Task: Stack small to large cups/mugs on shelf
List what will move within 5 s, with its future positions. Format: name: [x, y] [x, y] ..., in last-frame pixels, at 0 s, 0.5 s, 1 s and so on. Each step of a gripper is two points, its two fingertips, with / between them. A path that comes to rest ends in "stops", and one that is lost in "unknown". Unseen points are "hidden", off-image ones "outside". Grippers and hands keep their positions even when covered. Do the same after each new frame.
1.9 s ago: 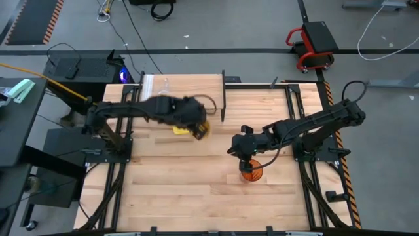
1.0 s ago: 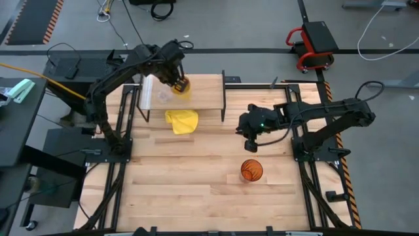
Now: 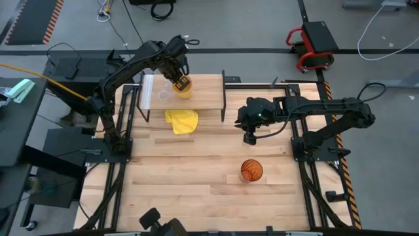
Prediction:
robot's left gripper: [178, 79]/[179, 79] [179, 77]/[180, 79] [180, 78]/[181, 80] [180, 78]/[181, 80] [179, 76]/[181, 79] [175, 74]/[178, 77] [181, 93]/[183, 96] [188, 119]/[190, 123] [193, 144]/[194, 148] [200, 163]/[201, 165] [201, 163]/[202, 165]
robot's right gripper: [235, 126]/[235, 123] [235, 125]/[235, 122] [235, 124]/[235, 121] [235, 125]/[235, 121] [235, 125]/[235, 121] [235, 125]/[235, 121] [240, 125]/[241, 122] [254, 138]/[255, 136] [259, 154]/[260, 151] [261, 167]/[263, 163] [257, 164]/[259, 160]

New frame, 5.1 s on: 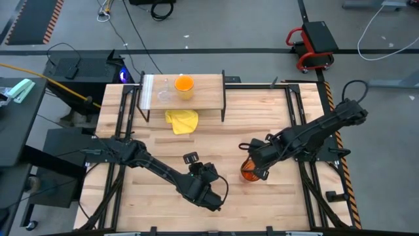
tall translucent orange tumbler: [251, 171] [251, 171] [252, 170] [251, 165] [243, 152] [233, 135] [233, 137] [226, 146] [220, 149] [213, 150] [206, 152]
robot's left gripper: [201, 163]/[202, 165] [201, 163]/[202, 165] [201, 163]/[202, 165] [201, 164]/[202, 166] [202, 162]/[202, 164] [203, 156]/[203, 157] [203, 151]/[204, 152] [175, 134]/[176, 134] [165, 137]/[165, 137] [170, 139]/[171, 139] [169, 137]/[170, 138]
robot's right gripper: [256, 164]/[258, 160] [255, 166]/[257, 161] [256, 162]/[256, 160] [255, 156]/[255, 156] [247, 145]/[247, 145] [239, 123]/[240, 123] [236, 129]/[236, 129] [229, 137]/[230, 137] [224, 139]/[224, 139] [216, 143]/[216, 143] [207, 143]/[207, 143]

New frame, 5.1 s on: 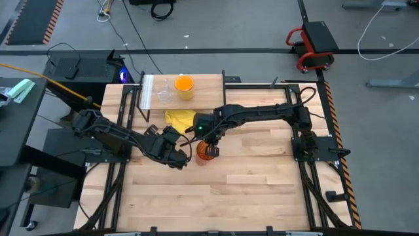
robot's left gripper: [169, 137]/[170, 138] [170, 136]/[170, 136] [170, 136]/[170, 136] [169, 135]/[170, 136] [169, 135]/[170, 136] [171, 133]/[173, 134] [191, 130]/[192, 132] [192, 133]/[195, 135] [193, 133]/[196, 135] [194, 136]/[197, 139] [194, 140]/[198, 143]
robot's right gripper: [206, 143]/[206, 143] [205, 139]/[205, 139] [204, 140]/[204, 137] [204, 139]/[204, 135] [214, 128]/[215, 124] [242, 139]/[244, 134] [252, 151]/[254, 147] [250, 149]/[251, 145] stops

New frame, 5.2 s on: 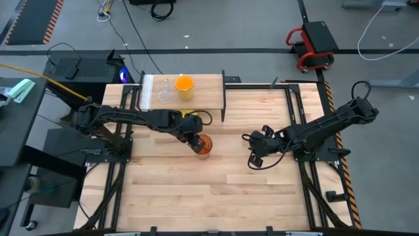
tall translucent orange tumbler: [202, 146] [208, 131] [212, 114] [208, 96] [206, 85] stops
robot's left gripper: [196, 139]/[198, 142] [205, 133]/[205, 133] [207, 105]/[207, 106] [201, 82]/[201, 83] [199, 75]/[200, 75] [201, 75]/[201, 75] [201, 75]/[201, 75] [202, 75]/[202, 75] [201, 74]/[203, 76] [203, 73]/[204, 75] [204, 71]/[206, 73]
robot's right gripper: [248, 149]/[250, 145] [248, 149]/[250, 145] [248, 149]/[249, 145] [247, 144]/[248, 141] [246, 137]/[247, 134] [240, 131]/[241, 128] [228, 91]/[228, 91] [218, 92]/[218, 92] stops

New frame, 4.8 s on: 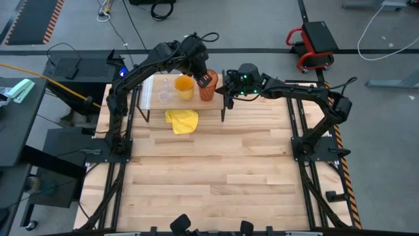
robot's left gripper: [203, 72]/[205, 74] [204, 69]/[206, 71] [203, 66]/[206, 68] [198, 59]/[200, 61] [187, 62]/[189, 64] [181, 98]/[183, 101] [187, 113]/[188, 116] [194, 124]/[195, 128] [183, 129]/[183, 133] [162, 130]/[162, 134] [161, 135]/[160, 138]
robot's right gripper: [215, 91]/[215, 91] [218, 89]/[218, 89] [218, 88]/[218, 88] [220, 85]/[220, 85] [229, 85]/[229, 85] [254, 109]/[254, 109] [268, 131]/[267, 131] [291, 142]/[290, 141] [285, 151]/[285, 150] [295, 150]/[294, 150] [290, 156]/[290, 156]

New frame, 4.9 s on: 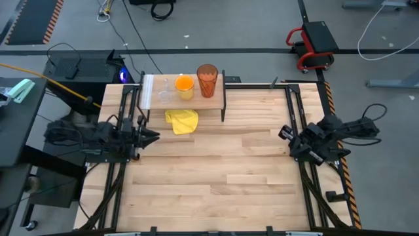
robot's right gripper: [290, 155]/[289, 154] [297, 158]/[297, 158] [304, 158]/[304, 158] [287, 157]/[287, 156] [281, 158]/[281, 157] [276, 162]/[275, 161] stops

